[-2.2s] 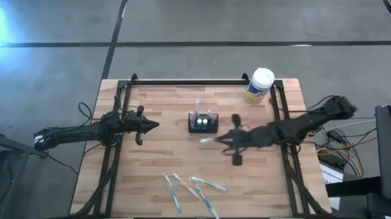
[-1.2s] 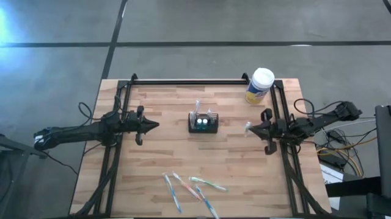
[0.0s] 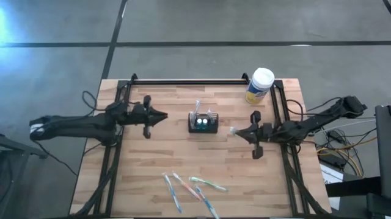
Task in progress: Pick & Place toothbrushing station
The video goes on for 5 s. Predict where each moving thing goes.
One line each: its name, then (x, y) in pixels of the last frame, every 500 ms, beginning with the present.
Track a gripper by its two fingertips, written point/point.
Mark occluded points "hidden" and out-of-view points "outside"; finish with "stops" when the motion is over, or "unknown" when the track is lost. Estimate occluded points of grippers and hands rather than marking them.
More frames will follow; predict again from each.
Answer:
white and teal toothbrush: (234, 132) (214, 134) (212, 133) (210, 132) (208, 131) (207, 131) (210, 131) (210, 129) (211, 122) stops
robot's left gripper: (167, 115)/(167, 116) (188, 116)/(187, 122) (202, 120)/(200, 128) (207, 124)/(204, 132) (207, 125)/(204, 134) (207, 127)/(205, 133) (208, 128)/(207, 128) (208, 124)/(208, 125) (213, 117)/(213, 117) (214, 117)/(215, 117) (215, 120)/(215, 121)
robot's right gripper: (235, 133)/(235, 133) (218, 135)/(218, 135) (211, 134)/(211, 134) (210, 131)/(210, 131) (210, 131)/(210, 131) (209, 129)/(209, 129) (210, 129)/(210, 129) (218, 136)/(218, 129) (222, 146)/(222, 141) stops

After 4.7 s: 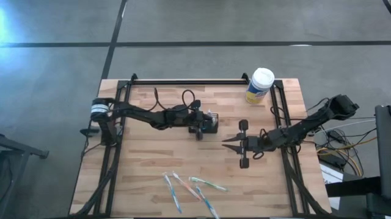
robot's left gripper: (215, 118)/(215, 119) (215, 120)/(215, 122) (217, 120)/(217, 127) (216, 116)/(216, 129) (188, 117)/(185, 129) (159, 122)/(159, 123) (158, 123)/(158, 123) (156, 119)/(156, 119) (156, 122)/(156, 122) stops
robot's right gripper: (222, 145)/(222, 142) (222, 145)/(222, 143) (222, 145)/(222, 143) (222, 146)/(222, 143) (222, 146)/(222, 143) (222, 145)/(222, 143) (229, 130)/(229, 128) (237, 130)/(237, 128) (240, 132)/(240, 131) (240, 133)/(240, 131) (231, 138)/(231, 137)

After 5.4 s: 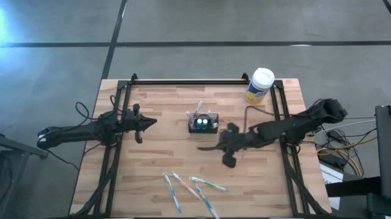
green toothbrush: (208, 184) (208, 184) (208, 184) (208, 183) (209, 180) (210, 175) (209, 171) (206, 170) (210, 165) (222, 153) (234, 141)
robot's right gripper: (216, 149)/(217, 147) (208, 177)/(209, 170) (213, 185)/(214, 175) (213, 190)/(214, 179) (219, 189)/(219, 180) (220, 170)/(222, 161) (210, 177)/(208, 168) (204, 180)/(201, 172) (205, 180)/(202, 175) (204, 173)/(204, 173) (218, 145)/(218, 145)

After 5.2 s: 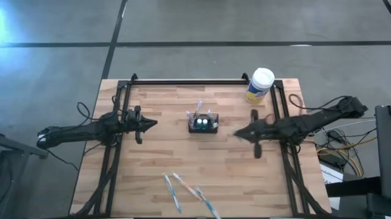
green toothbrush: (238, 136) (244, 133) (250, 130) (256, 118) (244, 105) (225, 103) (216, 108) (212, 115) (212, 117) stops
robot's right gripper: (233, 134)/(233, 134) (246, 127)/(246, 127) (249, 127)/(249, 127) (258, 117)/(258, 117) (246, 100)/(246, 100) (225, 97)/(225, 97) (214, 102)/(214, 101) (210, 109)/(210, 109) (209, 114)/(209, 114) (209, 116)/(209, 113) (211, 114)/(212, 107)

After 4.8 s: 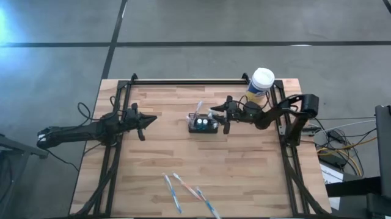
robot's left gripper: (156, 118)/(157, 118) (156, 118)/(157, 118) (156, 118)/(157, 118) (156, 118)/(157, 118) (156, 118)/(157, 119) (156, 118)/(157, 119) (157, 122)/(157, 122) (158, 126)/(158, 127) (157, 130)/(157, 130) stops
robot's right gripper: (209, 115)/(210, 109) (219, 109)/(221, 102) (240, 111)/(240, 110) (246, 112)/(246, 112) (245, 113)/(245, 113) (243, 115)/(243, 115) (236, 122)/(237, 122) (212, 152)/(212, 152) (203, 182)/(203, 182) (207, 199)/(209, 193) (207, 202)/(210, 194)

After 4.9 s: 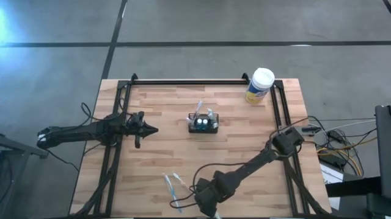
blue and white toothbrush: (208, 203) (208, 203) (214, 195) (213, 181) (211, 145) (210, 136) (206, 136) (204, 133) (202, 131) (199, 129) (196, 128)
robot's left gripper: (157, 131)/(157, 131) (157, 131)/(157, 131) (157, 131)/(157, 131) (158, 128)/(158, 128) (157, 124)/(157, 124) (167, 122)/(167, 126) (181, 118)/(179, 130) (189, 118)/(187, 129) (191, 120)/(188, 131) (191, 123)/(190, 128) (190, 127)/(190, 127)
robot's right gripper: (209, 200)/(212, 193) (207, 204)/(210, 197) (211, 193)/(211, 193) (205, 177)/(205, 176) (201, 147)/(200, 146) (197, 137)/(197, 136) (191, 132)/(191, 132) (190, 129)/(190, 128) (190, 128)/(190, 127) stops

